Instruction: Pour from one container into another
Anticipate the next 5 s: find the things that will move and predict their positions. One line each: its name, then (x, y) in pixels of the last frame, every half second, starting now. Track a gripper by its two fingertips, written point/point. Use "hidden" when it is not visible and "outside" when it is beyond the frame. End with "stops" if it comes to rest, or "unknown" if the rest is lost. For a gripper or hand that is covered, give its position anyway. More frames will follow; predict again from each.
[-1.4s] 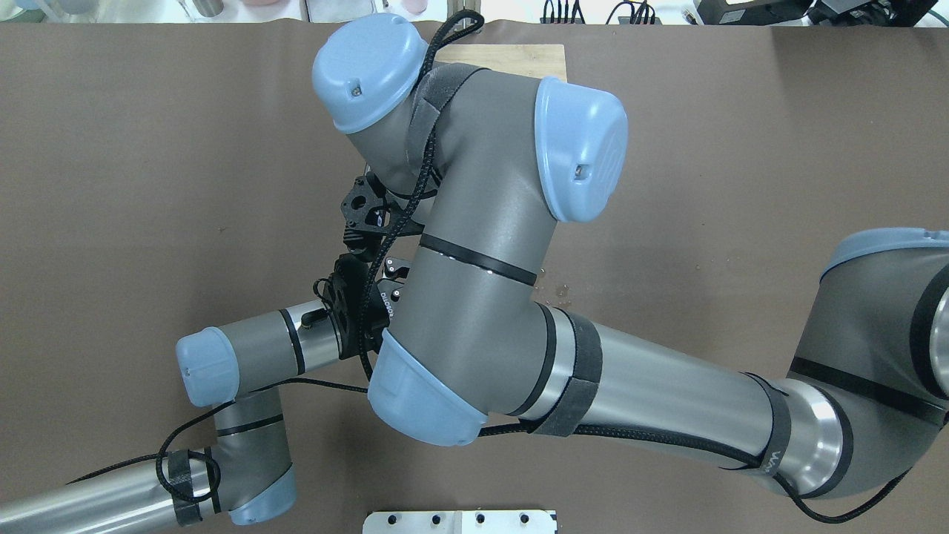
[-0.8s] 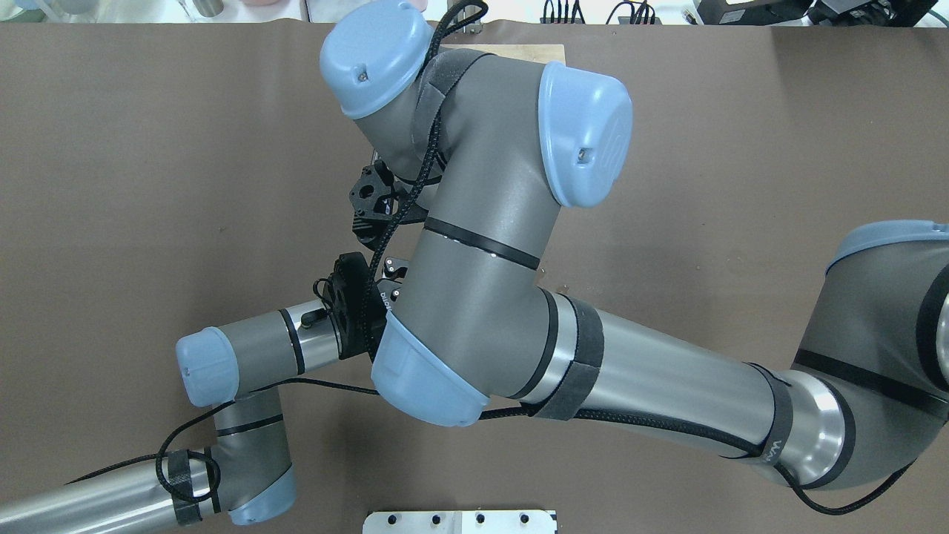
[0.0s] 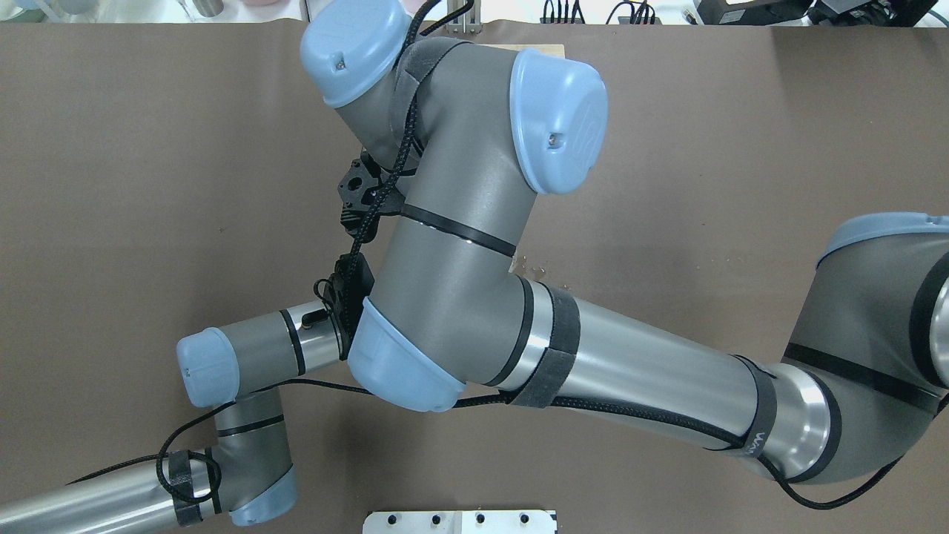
steel jigger: hidden hidden hidden hidden (449, 273) (446, 266) (428, 234) (393, 200) (359, 177) (339, 162) (319, 148)
small clear glass cup: hidden hidden hidden hidden (512, 197) (548, 187) (596, 166) (663, 162) (732, 165) (751, 172) (768, 180)
robot's left gripper: (470, 283)/(476, 295) (470, 283)/(475, 295) (470, 283)/(475, 295) (469, 282)/(475, 294) (468, 281)/(474, 293) (466, 275)/(472, 287) (446, 239)/(453, 250) (413, 205)/(420, 216) (378, 181)/(386, 192) (345, 161)/(353, 172) (332, 149)/(340, 159)
robot's right gripper: (497, 283)/(498, 249) (497, 283)/(498, 248) (494, 277)/(495, 242) (494, 263)/(496, 228) (521, 244)/(522, 208) (557, 232)/(556, 196) (601, 206)/(599, 170) (655, 202)/(651, 166) (716, 198)/(712, 165) (743, 198)/(740, 167) (750, 205)/(750, 177)

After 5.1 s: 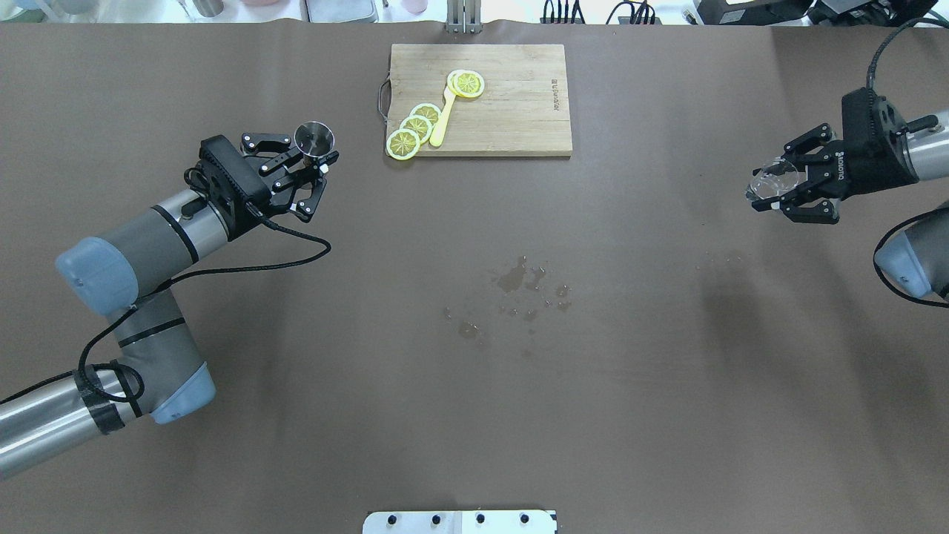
steel jigger: (314, 144) (305, 132) (296, 120) (260, 127) (211, 135) (190, 182) (190, 211) (193, 227) (196, 248) (194, 259) (189, 265)
small clear glass cup: (773, 182) (757, 180) (742, 177) (744, 209) (748, 236) (739, 246) (736, 251) stops
robot's left gripper: (331, 145)/(340, 155) (337, 137)/(346, 147) (316, 123)/(326, 132) (272, 126)/(285, 132) (222, 130)/(236, 132) (205, 175)/(218, 173) (203, 200)/(215, 197) (205, 216)/(217, 213) (210, 234)/(222, 232) (205, 240)/(217, 238) (200, 246)/(212, 244)
robot's right gripper: (753, 208)/(753, 180) (747, 201)/(750, 176) (719, 194)/(726, 169) (721, 225)/(731, 200) (729, 255)/(737, 231) (721, 260)/(727, 236) (720, 267)/(725, 243) (719, 270)/(724, 245) (715, 269)/(720, 243) (718, 277)/(727, 232) (722, 267)/(731, 221)

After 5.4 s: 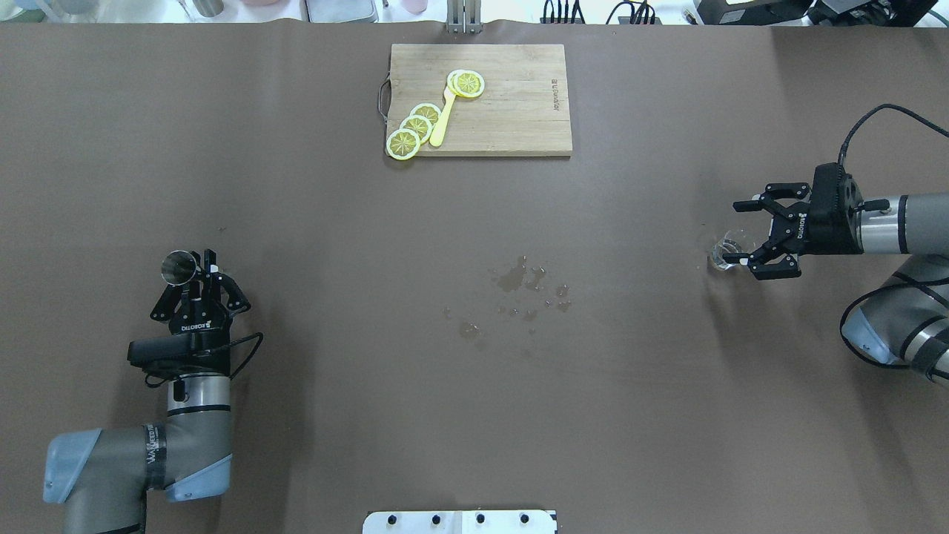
steel jigger: (190, 271) (195, 279) (202, 283) stops
robot's left gripper: (198, 252)/(211, 250) (201, 260)/(214, 258) (192, 268)/(222, 264) (182, 276)/(225, 271) (164, 290)/(223, 285) (165, 302)/(225, 298) (129, 300)/(196, 300) (118, 284)/(194, 287) (155, 261)/(235, 272) (217, 175)/(291, 199) (240, 104)/(300, 139)
robot's right gripper: (723, 259)/(733, 212) (726, 249)/(737, 202) (728, 221)/(743, 177) (733, 187)/(755, 149) (754, 152)/(783, 120) (808, 133)/(849, 111) (880, 136)/(933, 125) (947, 166)/outside outside outside outside

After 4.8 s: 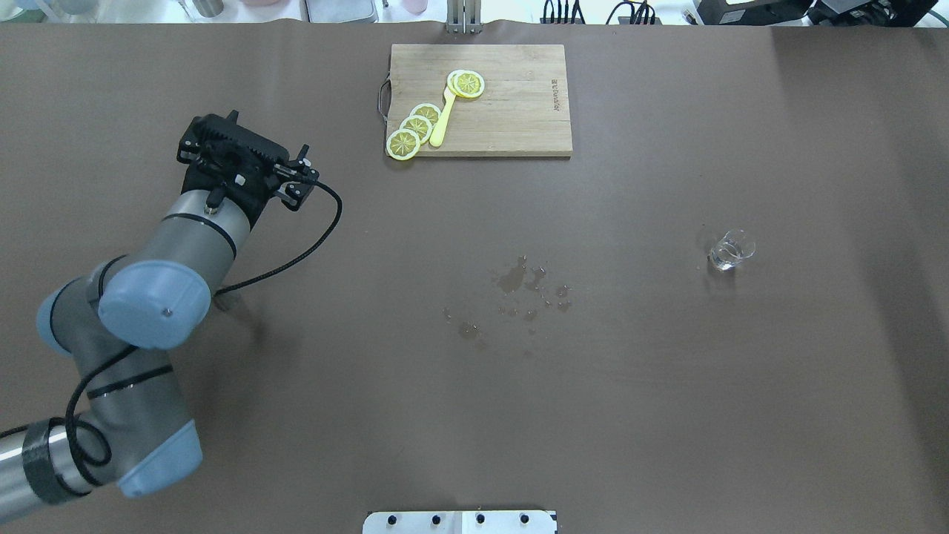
robot's left gripper: (240, 118)/(304, 150) (225, 80)/(280, 118) (157, 34)/(208, 74) (35, 27)/(84, 62) outside outside outside outside outside outside outside

